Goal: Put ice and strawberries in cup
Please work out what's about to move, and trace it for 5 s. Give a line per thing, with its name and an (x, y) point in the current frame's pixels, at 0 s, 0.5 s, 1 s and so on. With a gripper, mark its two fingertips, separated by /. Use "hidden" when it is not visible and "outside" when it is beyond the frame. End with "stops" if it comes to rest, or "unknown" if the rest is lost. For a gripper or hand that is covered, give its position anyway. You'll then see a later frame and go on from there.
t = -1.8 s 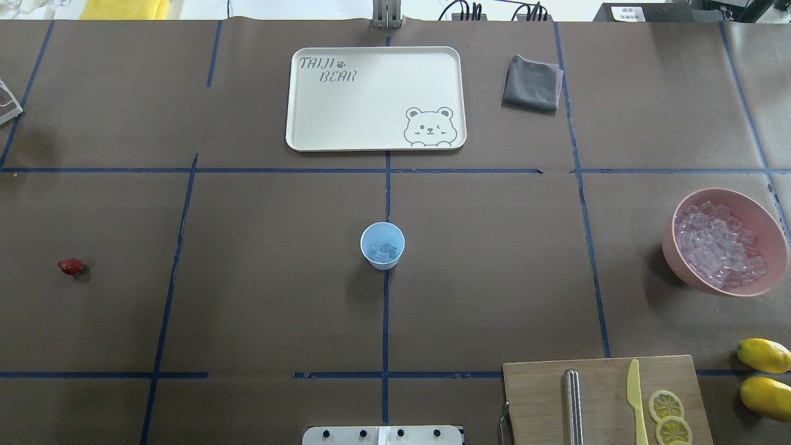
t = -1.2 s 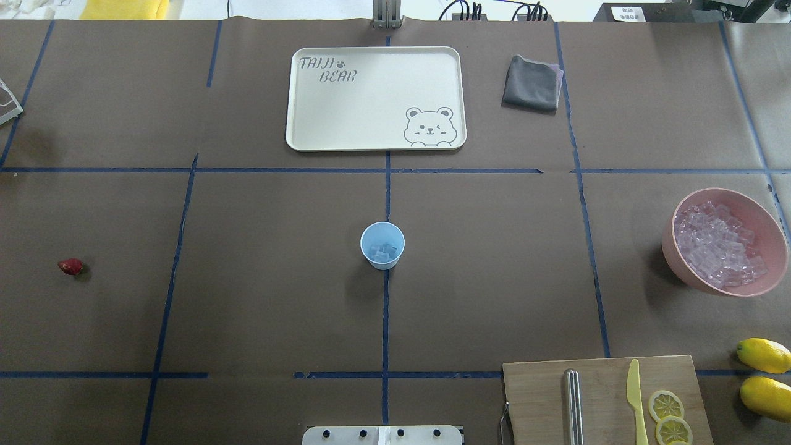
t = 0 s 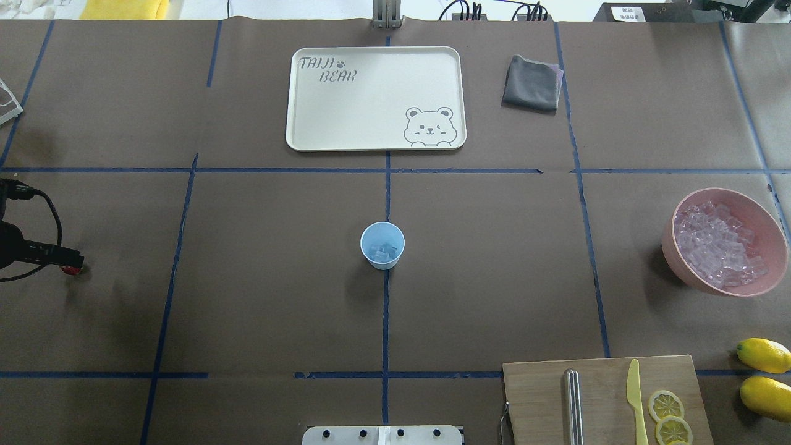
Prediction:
red strawberry: (72, 266) (74, 268) (77, 269) (78, 271) (78, 270) (82, 265) (107, 248) (156, 225) (246, 225) (324, 223) (377, 224)
robot's left gripper: (41, 261)/(85, 266) (54, 260)/(97, 266) (65, 261)/(105, 266) (82, 265)/(93, 266) (81, 264)/(92, 265) (87, 259)/(98, 261) (95, 248)/(106, 250) (154, 215)/(168, 216) (252, 208)/(265, 208) (353, 192)/(365, 191) (373, 217)/(384, 216)

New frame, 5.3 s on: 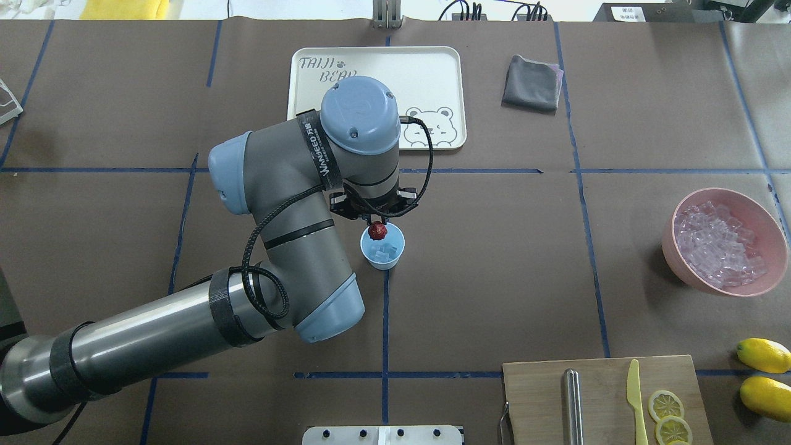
robot's left gripper: (374, 222)/(385, 222) (360, 222)/(402, 220) (350, 221)/(400, 219) (260, 191)/(311, 200) (121, 142)/(171, 160) outside outside outside outside outside outside

